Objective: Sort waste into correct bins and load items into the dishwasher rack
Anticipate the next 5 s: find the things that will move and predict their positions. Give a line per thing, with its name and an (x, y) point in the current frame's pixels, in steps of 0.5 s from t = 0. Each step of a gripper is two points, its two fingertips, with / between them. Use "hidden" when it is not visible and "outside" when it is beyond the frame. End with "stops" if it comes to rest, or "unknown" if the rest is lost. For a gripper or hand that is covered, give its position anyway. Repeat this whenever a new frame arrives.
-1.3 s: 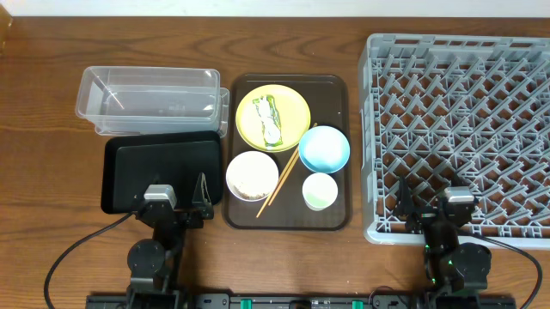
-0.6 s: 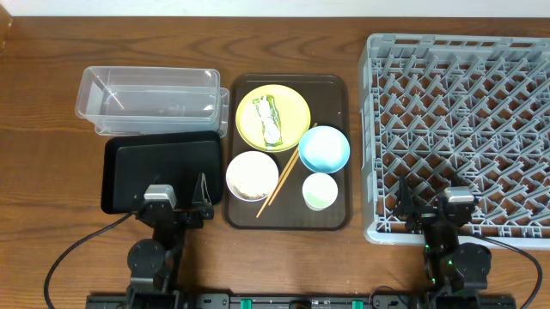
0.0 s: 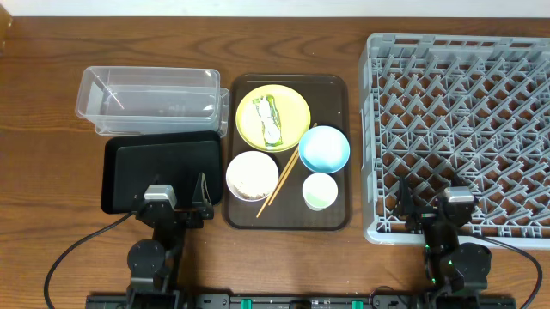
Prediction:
yellow-green snack wrapper: (269, 121) (269, 121) (269, 121) (269, 121) (269, 121) (269, 121) (261, 114) (240, 96) (218, 85) (194, 100) (183, 108)
crumpled white tissue: (268, 120) (268, 120) (268, 120) (268, 120) hidden hidden hidden hidden (212, 75) (196, 88) (188, 95)
robot's left gripper: (159, 177)/(202, 177) (162, 180)/(204, 180) (161, 169)/(204, 166) (177, 170)/(217, 167) (198, 113)/(236, 113) (244, 108)/(277, 113) (259, 127)/(284, 132) (270, 132)/(271, 132) (202, 92)/(203, 92) (174, 96)/(187, 85) (222, 128)/(239, 123)
robot's right gripper: (403, 177)/(450, 174) (408, 177)/(455, 177) (416, 167)/(465, 169) (411, 157)/(459, 158) stops

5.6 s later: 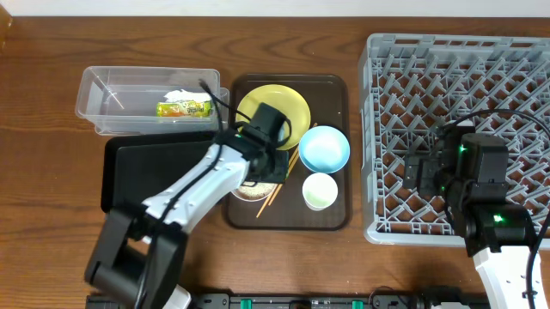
pale pink bowl: (252, 176) (252, 176) (251, 175) (236, 167) (217, 162) (198, 158) (190, 157) (192, 159) (193, 154) (217, 157) (242, 161)
rice leftovers: (252, 183) (252, 183) (251, 181) (236, 174) (214, 175) (192, 179) (183, 180) stops
robot's left gripper: (272, 171)/(288, 173) (280, 175)/(290, 177) (282, 179)/(283, 179) (271, 168)/(272, 168) (228, 147)/(228, 147) (195, 145)/(195, 144) (181, 143)/(181, 142) (181, 143)/(181, 142) (176, 134)/(176, 134) (187, 133)/(187, 132) (263, 156)/(264, 156)

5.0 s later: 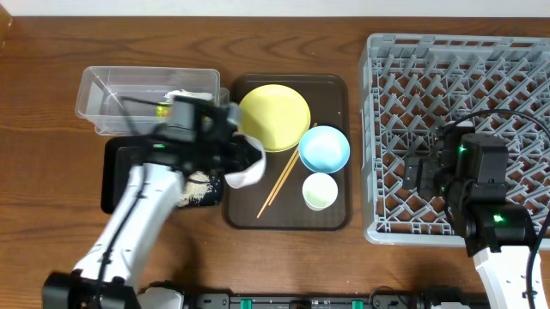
pale pink bowl: (242, 161) (247, 170) (251, 176) hidden (251, 176) stops
white cup: (320, 191) (320, 191) (320, 191) (320, 191) (311, 188) (303, 117) (328, 117) (343, 131) (344, 134) (343, 136) (375, 136)
robot's left gripper: (263, 156)/(264, 156) (272, 175)/(277, 176) (277, 158)/(295, 164) (301, 179)/(317, 186) (307, 191)/(308, 191) (283, 111)/(283, 111) (320, 121)/(320, 120) (333, 138)/(334, 137) (334, 140)/(335, 140) (328, 139)/(332, 136) (276, 145)/(288, 141)
robot's right gripper: (408, 159)/(455, 160) (408, 159)/(455, 160) (408, 159)/(455, 160) (408, 159)/(455, 160) (407, 161)/(455, 162) (391, 150)/(434, 149) (343, 168)/(362, 142) (343, 152)/(356, 115) (344, 151)/(350, 125) (345, 152)/(354, 132) (376, 148)/(395, 139)

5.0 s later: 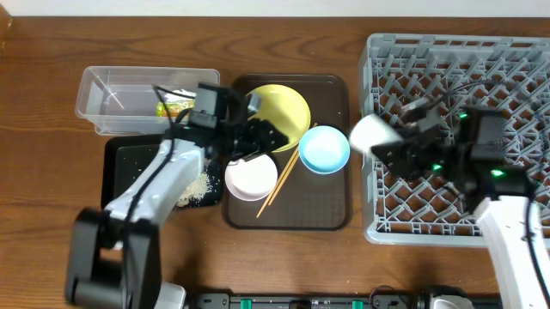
white cup: (375, 136) (438, 152) (474, 162) (467, 168) (467, 166) (467, 164) (467, 164) hidden hidden (467, 164) (467, 164)
light blue bowl: (324, 149) (324, 149) (324, 149) (324, 149) (324, 149) (324, 149) (324, 149) (324, 151) (323, 154) (333, 135) (392, 47)
robot's left gripper: (276, 145)/(288, 141) (241, 138)/(258, 138) (238, 141)/(256, 141) (238, 141)/(256, 141) (220, 160)/(241, 158) (189, 171)/(212, 165) stops
robot's right gripper: (376, 148)/(395, 139) (456, 150)/(484, 156) (469, 160)/(495, 170) (455, 156)/(497, 172) (439, 122)/(478, 134) (342, 116)/(367, 102) (326, 141)/(346, 127) (339, 141)/(343, 138) (343, 145)/(343, 145) (354, 115)/(354, 115) (424, 20)/(424, 20)

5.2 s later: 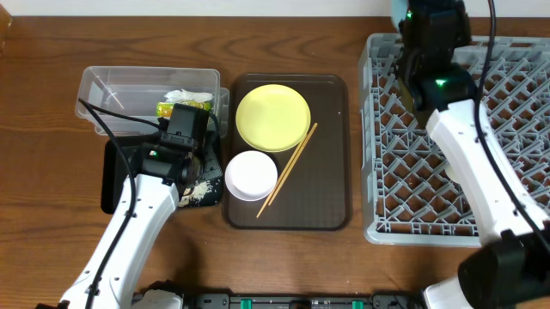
pale pink bowl: (251, 176) (251, 176) (251, 176) (251, 176) (251, 176) (251, 176) (257, 181) (321, 108) (410, 55) (492, 40) (474, 54)
light blue bowl: (416, 12) (423, 27) (409, 53) hidden (391, 94) stops
wooden chopstick: (282, 176) (282, 176) (282, 176) (282, 176) (282, 176) (282, 176) (290, 179) (297, 179) stops
robot's left gripper: (187, 169)/(212, 162) (187, 169)/(212, 162) (187, 169)/(212, 162) (187, 169)/(212, 162) (160, 180)/(184, 168) (127, 189)/(154, 170) stops
robot's right gripper: (452, 3)/(452, 3) (441, 37)/(441, 37) (426, 59)/(426, 59) (398, 90)/(410, 87) (349, 92)/(366, 88) (279, 151)/(294, 142) (277, 173)/(277, 173) (332, 93)/(332, 93) (479, 32)/(479, 32) (512, 39)/(512, 39) (490, 50)/(490, 50)

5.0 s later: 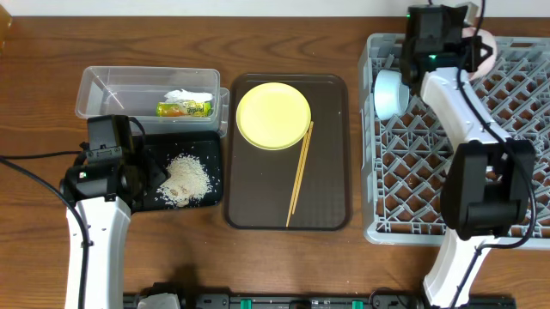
pale pink bowl: (474, 54) (466, 60) (464, 63) hidden hidden hidden hidden (432, 83) stops
wooden chopstick: (302, 167) (302, 167) (302, 167) (302, 167) (302, 167) (302, 167) (302, 167) (302, 167) (305, 168) (317, 171) (343, 152)
robot's right gripper: (490, 50)/(490, 50) (483, 56)/(483, 56) (480, 63)/(480, 63) (437, 86)/(452, 84) (375, 99)/(402, 97) (309, 150)/(329, 145) (302, 169)/(317, 167) (305, 164)/(320, 163) (303, 165)/(317, 165) (319, 168)/(319, 168) (342, 145)/(342, 145)

